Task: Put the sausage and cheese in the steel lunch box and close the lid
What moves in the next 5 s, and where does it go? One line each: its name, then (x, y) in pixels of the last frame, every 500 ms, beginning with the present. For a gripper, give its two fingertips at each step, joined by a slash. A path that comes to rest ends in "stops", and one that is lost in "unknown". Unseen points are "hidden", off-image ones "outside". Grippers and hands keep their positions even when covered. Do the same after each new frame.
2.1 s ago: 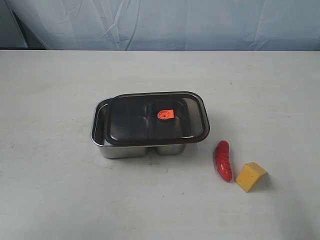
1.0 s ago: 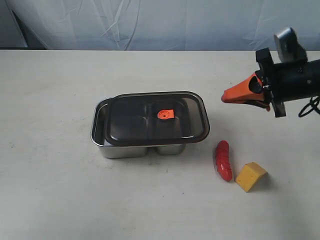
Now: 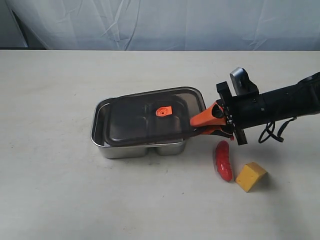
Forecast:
dark translucent lid with orange valve: (155, 116) (162, 70) (213, 63) (296, 81) (297, 117) (286, 128) (279, 134) stops
yellow cheese wedge: (251, 176) (251, 176) (251, 176) (251, 176) (251, 176) (251, 176) (251, 176) (254, 174) (259, 172) (260, 175) (260, 175)
robot's right gripper: (189, 124)/(193, 131) (192, 91)/(195, 96) (248, 55)/(254, 55) outside (285, 143)/(293, 137) (247, 153)/(273, 142) (226, 167)/(260, 174) (248, 181)/(279, 181) (264, 174)/(265, 174) (229, 154)/(235, 153) (213, 170)/(233, 166)

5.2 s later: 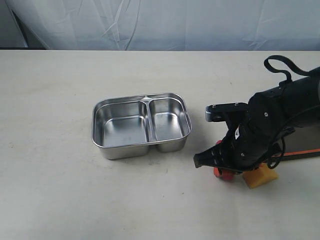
red sausage: (223, 160) (171, 131) (129, 109) (129, 117) (130, 124) (131, 128) (129, 133) (115, 137) (109, 139) stops
robot's right gripper: (216, 174)/(231, 172) (161, 117)/(177, 114) (120, 126)/(134, 120) (120, 137)/(134, 132) (120, 138)/(134, 133) (122, 140)/(136, 135) (122, 141)/(137, 136) (99, 112)/(138, 100) (154, 94)/(194, 73) (236, 175)/(263, 138) (250, 199)/(263, 156)

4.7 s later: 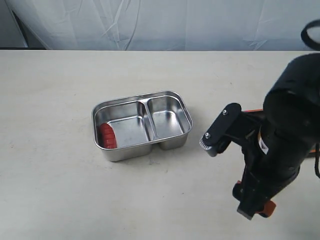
yellow cheese wedge: hidden hidden hidden (260, 175) hidden (237, 148) hidden hidden hidden hidden (176, 136)
robot's right gripper: (251, 204)/(272, 162) (251, 194)/(260, 158) (253, 189)/(257, 169) (257, 193)/(261, 158) (262, 197)/(262, 169) (261, 187)/(263, 163) (167, 110)/(179, 93) (168, 128)/(181, 115) (168, 139)/(184, 129) (165, 145)/(181, 136) (162, 140)/(189, 126)

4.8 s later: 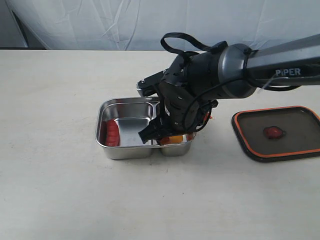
dark translucent lid with orange valve: (279, 134) (279, 134) (279, 134) (279, 134) (284, 136) (292, 120) (284, 89) (243, 79) (175, 73) (108, 62) (49, 64)
robot's left gripper: outside outside outside outside outside outside outside outside outside outside/(9, 149) (1, 137)/(18, 160)
robot's right gripper: (166, 140)/(191, 126) (160, 118)/(191, 105) (232, 118)/(256, 112) (240, 154)/(261, 150) (245, 158)/(252, 157) (259, 124)/(262, 124) (250, 93)/(253, 92) (216, 88)/(218, 88) (148, 65)/(150, 66) (69, 69)/(72, 69) outside

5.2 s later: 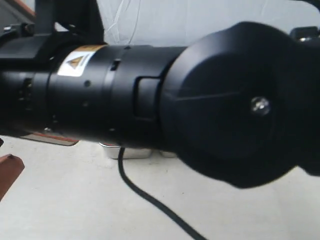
dark translucent lid with orange valve: (26, 71) (22, 103) (11, 90) hidden hidden hidden hidden hidden hidden hidden hidden
robot's left gripper: (1, 137)/(18, 161) outside/(1, 139) outside outside outside outside outside outside outside outside outside
robot's right gripper: outside outside outside outside (61, 86)/(95, 80) (37, 47)/(70, 63) outside/(7, 73) outside outside outside outside

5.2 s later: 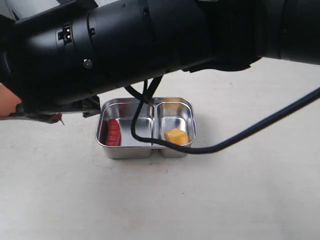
dark translucent lid with orange valve: hidden hidden hidden hidden hidden (85, 37) (145, 42) (150, 71) (147, 91) (144, 98) (142, 102)
robot's right gripper: outside outside outside outside outside/(10, 65) (109, 48)/(117, 51) (181, 58)/(185, 61) (172, 101)/(175, 105) (163, 101)/(167, 105) (163, 115)/(166, 119) (162, 115)/(165, 119)

